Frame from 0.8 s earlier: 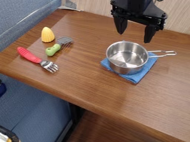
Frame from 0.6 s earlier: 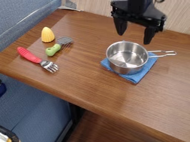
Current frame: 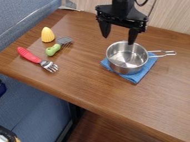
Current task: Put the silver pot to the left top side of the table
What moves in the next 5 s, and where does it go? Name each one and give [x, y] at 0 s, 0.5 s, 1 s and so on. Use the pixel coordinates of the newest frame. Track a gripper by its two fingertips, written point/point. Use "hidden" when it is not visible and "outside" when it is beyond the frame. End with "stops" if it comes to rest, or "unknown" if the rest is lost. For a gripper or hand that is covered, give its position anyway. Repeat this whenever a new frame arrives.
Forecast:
silver pot with wire handle: [128, 58] [129, 58] [131, 61] [134, 63] [128, 51] [121, 36] [110, 26] [96, 24] [82, 22] [70, 21] [68, 21]
black robot gripper: [106, 38]/[130, 44] [95, 48]/[116, 54] [101, 54]/[115, 57] [107, 59]/[114, 61] [103, 49]/[108, 50] [97, 34]/[101, 34] [88, 24]/[92, 25] [75, 24]/[80, 24] [63, 23]/[67, 23] [52, 24]/[57, 23] [47, 25]/[58, 24]

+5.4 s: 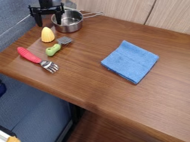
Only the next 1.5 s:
black robot gripper: [40, 27]/[59, 25] [36, 10]/[57, 8] [36, 5]/[56, 3] [36, 4]/[56, 2]

